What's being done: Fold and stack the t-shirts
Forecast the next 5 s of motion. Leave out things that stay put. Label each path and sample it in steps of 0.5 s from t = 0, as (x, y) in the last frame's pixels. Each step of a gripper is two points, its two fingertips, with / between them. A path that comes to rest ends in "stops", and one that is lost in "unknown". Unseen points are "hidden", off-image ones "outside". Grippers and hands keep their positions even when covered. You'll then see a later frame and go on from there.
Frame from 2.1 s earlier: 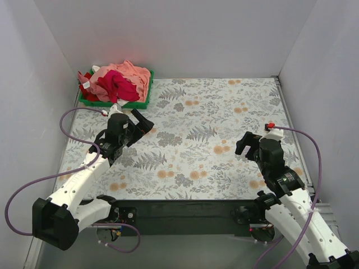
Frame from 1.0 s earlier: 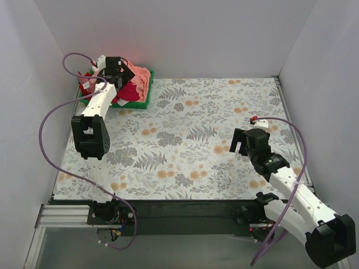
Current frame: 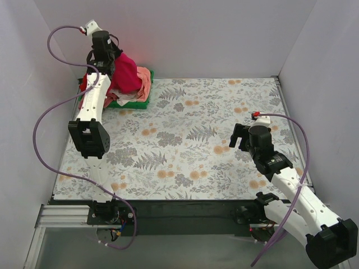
crimson t-shirt: (121, 73) (121, 56) (118, 43) (169, 101) (205, 141) (205, 141) (205, 141) (205, 141) (204, 140) (203, 137) (208, 125)
robot's left gripper: (114, 48)/(116, 47) (113, 22)/(115, 21) (114, 0)/outside (191, 55)/(193, 56) (156, 131)/(173, 125) (156, 156)/(170, 149) (172, 154)/(175, 153) (162, 152)/(163, 152) (152, 153)/(153, 153) (154, 143)/(155, 143) (150, 128)/(151, 127)
robot's right gripper: (232, 136)/(251, 139) (232, 136)/(252, 138) (233, 133)/(252, 136) (242, 135)/(261, 139) (241, 143)/(261, 147) (228, 159)/(246, 160) (227, 162)/(245, 162) (222, 167)/(238, 165) (218, 182)/(232, 177) (224, 152)/(224, 152) (242, 130)/(242, 130)

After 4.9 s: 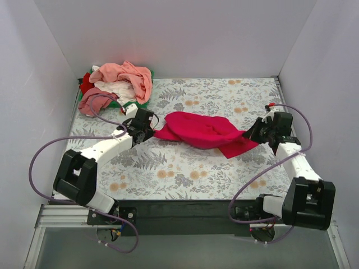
crimson t-shirt: (206, 132) (213, 100) (207, 100) (201, 127) (203, 148) (201, 150) (201, 150) (201, 150) (201, 150) (201, 150) (198, 140)
robot's left gripper: (148, 134)/(150, 133) (144, 76)/(145, 75) (82, 44)/(84, 42) (119, 82)/(120, 82) (138, 119)/(139, 118) (140, 122)/(141, 121) (139, 123)/(140, 123) stops
robot's right gripper: (243, 134)/(243, 134) (268, 78)/(268, 78) (328, 53)/(328, 53) (280, 87)/(280, 87) (250, 114)/(262, 117) (210, 157)/(224, 152) (210, 163)/(223, 156) (216, 163)/(221, 160) (219, 161)/(223, 159) (220, 154)/(223, 153) (221, 151)/(221, 151)

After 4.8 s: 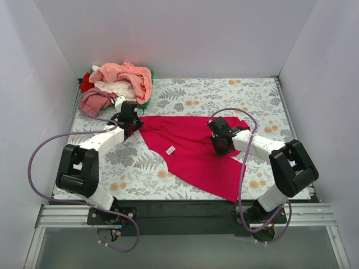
crimson t-shirt: (201, 150) (194, 126) (190, 107) (205, 112) (204, 88) (208, 83) (207, 97) (205, 120) (204, 123) (203, 128) (202, 132)
robot's left gripper: (137, 124)/(138, 123) (133, 103)/(134, 102) (82, 45)/(84, 44) (98, 14)/(99, 13) (139, 26)/(141, 25) (138, 41)/(139, 40) (144, 135)/(145, 134) (142, 157)/(142, 156) (139, 160)/(140, 160) (135, 178)/(144, 163) (142, 168)/(155, 154)
robot's right gripper: (220, 155)/(220, 155) (237, 113)/(237, 113) (324, 69)/(324, 69) (292, 53)/(292, 53) (286, 35)/(286, 35) (299, 48)/(299, 48) (265, 130)/(265, 130) (271, 150)/(271, 150) (281, 152)/(281, 152) (274, 153)/(287, 162) (223, 147)/(238, 144)

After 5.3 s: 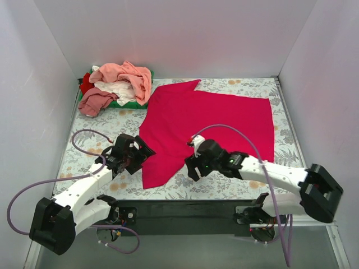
robot's left gripper: (142, 166)/(155, 153) (137, 169)/(150, 155) (135, 171)/(148, 157) (134, 174)/(147, 160) (136, 175)/(149, 161) (140, 174)/(154, 161) (149, 176)/(164, 172) (157, 176)/(158, 175) (153, 165)/(154, 165) (148, 155)/(152, 153) (135, 157)/(152, 146)
robot's right gripper: (188, 174)/(199, 165) (172, 174)/(179, 168) (170, 165)/(170, 165) (158, 157)/(161, 155) (154, 156)/(161, 150) (169, 171)/(175, 164) (187, 165)/(196, 161) (186, 168)/(195, 163) (169, 172)/(175, 167) (161, 166)/(166, 163) (156, 160)/(161, 157)

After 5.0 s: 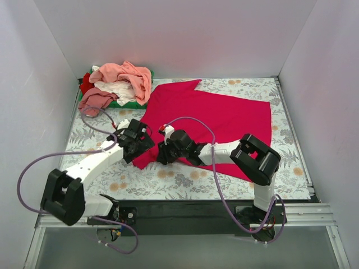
crimson t-shirt: (201, 129) (201, 129) (201, 129) (201, 129) (199, 133) (198, 138) (198, 138) (199, 141) (202, 149) stops
robot's left gripper: (134, 158)/(150, 146) (133, 172)/(147, 159) (141, 165)/(144, 162) (140, 161)/(140, 160) (129, 173)/(130, 172) (119, 182)/(130, 165) (141, 157)/(154, 143) (144, 168)/(157, 154) (144, 174)/(160, 161) (167, 98)/(183, 91) (168, 98)/(182, 98)
robot's right gripper: (156, 160)/(161, 156) (151, 153)/(157, 149) (157, 153)/(157, 153) (156, 155)/(156, 155) (161, 183)/(161, 183) (160, 200)/(166, 184) (209, 139)/(225, 139) (230, 148)/(246, 153) (239, 154)/(257, 160) (237, 121)/(255, 124) (232, 123)/(249, 124)

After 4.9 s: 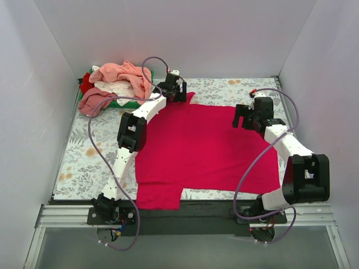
robot's left gripper: (168, 99)/(183, 99) (172, 97)/(174, 98) (171, 100)/(172, 100) (169, 109)/(170, 109) (163, 134)/(168, 133) (170, 118)/(188, 115) (165, 143)/(179, 142) (157, 147)/(172, 144) (169, 140)/(183, 139) (172, 141)/(173, 141) (169, 128)/(170, 127)
robot's right gripper: (233, 123)/(251, 124) (230, 123)/(246, 124) (229, 126)/(245, 127) (228, 130)/(244, 130) (226, 134)/(242, 134) (227, 134)/(242, 134) (228, 134)/(244, 134) (228, 134)/(244, 134) (230, 134)/(246, 135) (232, 134)/(249, 136) (239, 107)/(255, 111)

